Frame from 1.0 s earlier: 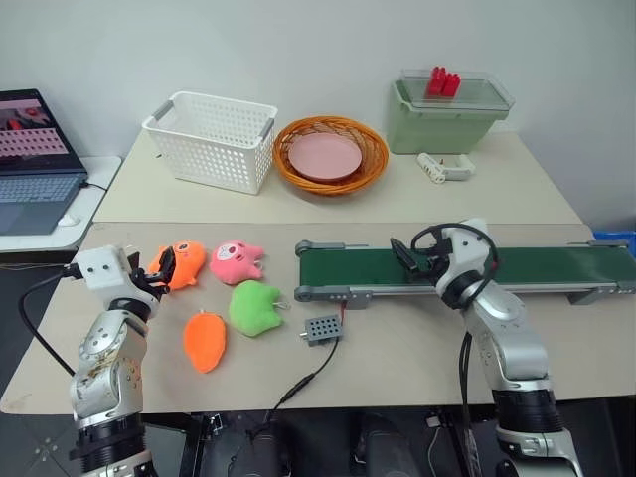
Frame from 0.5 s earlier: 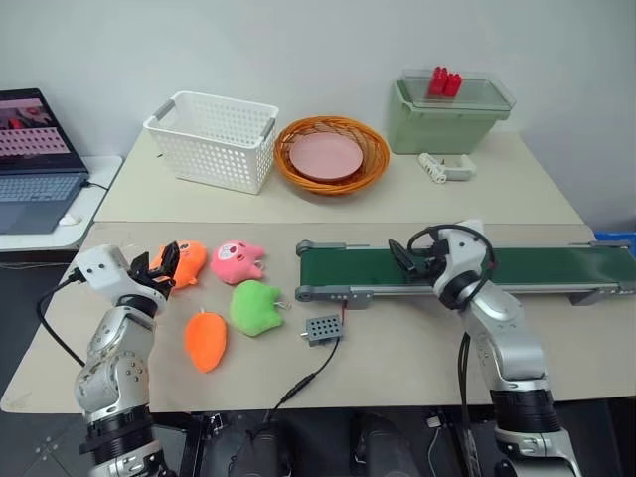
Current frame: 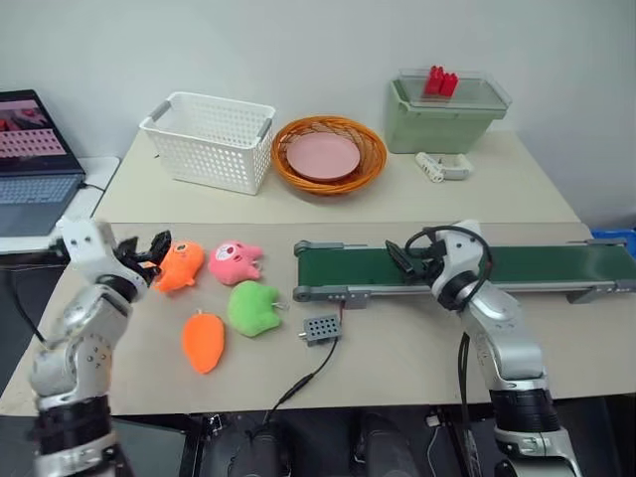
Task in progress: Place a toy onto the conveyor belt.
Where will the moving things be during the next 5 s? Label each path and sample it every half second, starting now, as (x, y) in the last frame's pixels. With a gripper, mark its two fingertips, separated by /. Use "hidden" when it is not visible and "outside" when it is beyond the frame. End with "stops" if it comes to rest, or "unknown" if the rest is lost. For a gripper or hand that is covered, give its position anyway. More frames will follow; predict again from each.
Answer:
orange plush creature with eyes: (179, 265) (179, 265) (179, 265) (179, 265) (179, 265) (179, 265) (181, 265) (200, 221) (260, 181) (314, 223) (333, 247)
left gripper: (168, 232)/(137, 237) (181, 244)/(151, 238) (198, 264)/(173, 254) (199, 266)/(174, 255) (198, 265)/(173, 254) (200, 267)/(176, 256) (194, 263)/(178, 257) (208, 218)/(194, 215) (268, 182)/(254, 175) (323, 226)/(311, 214) (342, 255)/(332, 235)
right gripper: (386, 241)/(425, 230) (385, 243)/(424, 232) (388, 244)/(426, 235) (360, 270)/(388, 236) (321, 325)/(328, 276) (323, 313)/(332, 269) (323, 310)/(331, 266) (333, 305)/(342, 262) (360, 305)/(374, 264) (378, 317)/(398, 278) (376, 320)/(399, 284)

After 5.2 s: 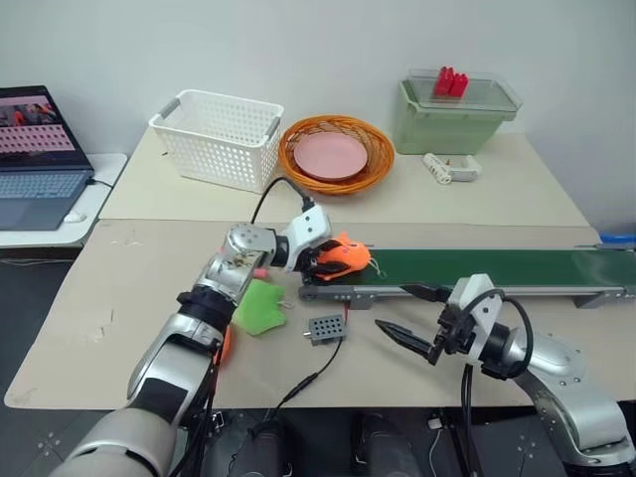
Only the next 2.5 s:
orange plush creature with eyes: (341, 257) (340, 245) (357, 247) (401, 248) (455, 249) (500, 250)
left gripper: (349, 266)/(340, 243) (349, 254)/(338, 225) (354, 255)/(343, 222) (315, 227)/(294, 199) (195, 200)/(157, 200) (122, 256)/(79, 270)
right gripper: (375, 321)/(399, 286) (370, 322)/(394, 287) (368, 320)/(392, 287) (369, 314)/(395, 282) (376, 285)/(407, 258) (389, 245)/(425, 227)

